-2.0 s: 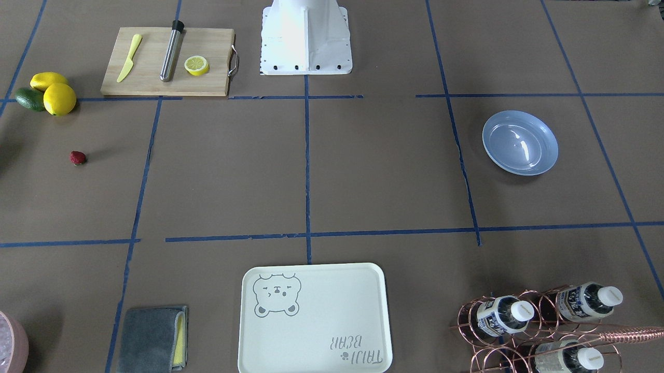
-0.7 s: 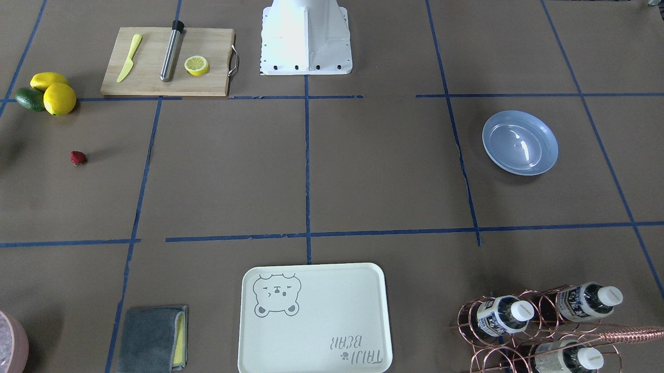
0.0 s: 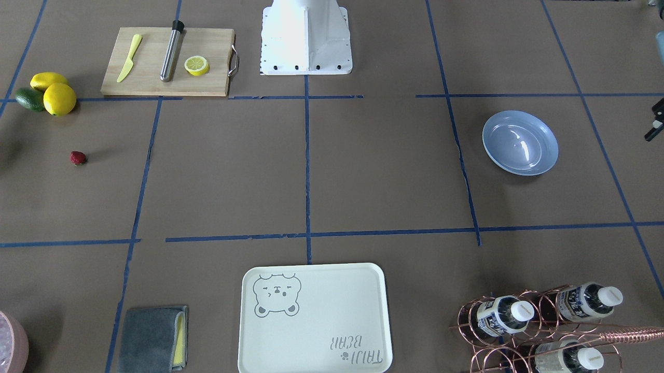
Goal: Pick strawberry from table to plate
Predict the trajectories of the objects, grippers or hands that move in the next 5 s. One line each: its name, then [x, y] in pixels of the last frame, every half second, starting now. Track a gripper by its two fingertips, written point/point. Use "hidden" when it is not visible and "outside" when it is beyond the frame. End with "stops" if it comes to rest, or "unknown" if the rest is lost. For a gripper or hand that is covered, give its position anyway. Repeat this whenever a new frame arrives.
light blue plate: [520, 143] [520, 143] [520, 143] [520, 143] [496, 144] [429, 148] [362, 152] [311, 154] [305, 154] stops
robot's left gripper: outside/[649, 141] [641, 157]/[605, 143] [589, 157]/[571, 151] [565, 157]/[549, 152] [551, 155]/[548, 155] [515, 159]/[514, 158] [427, 176]/[425, 175] [344, 162]/[343, 162] [344, 164]/[336, 161] [389, 171]/[358, 159] [565, 195]/[518, 177]

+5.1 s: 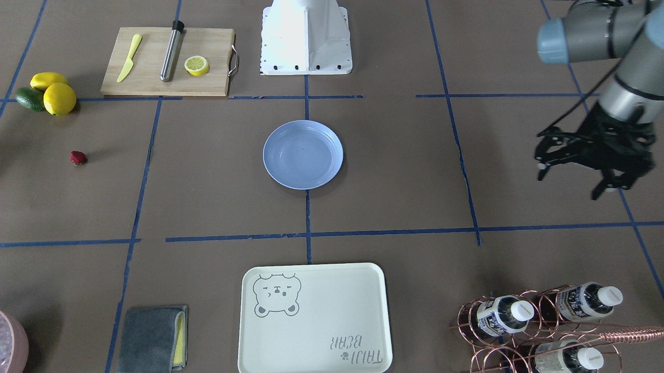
red strawberry: [78, 157] [78, 157] [78, 157] [78, 157] [78, 157] [78, 156] [79, 155] [133, 158] [237, 160] [288, 157] [295, 155]
robot's left gripper: [591, 196]/[542, 178] outside outside stops
robot's right gripper: outside outside [34, 167]/outside [65, 157]/[22, 168] [86, 163]/[49, 173] [94, 162]/[67, 171] [91, 160]/[78, 164] [135, 166]/[121, 171] [250, 167]/[237, 170] [309, 163]/[297, 165] [310, 162]/[298, 163]

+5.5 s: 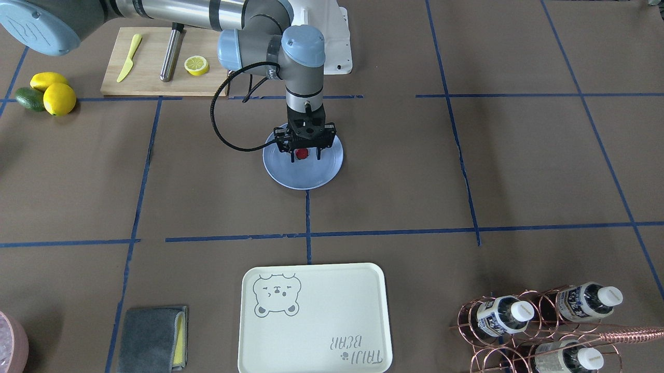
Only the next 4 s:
robot's right gripper: [317, 160]/[295, 162] [285, 175]/[245, 182] [132, 199]/[82, 212] outside outside outside stops

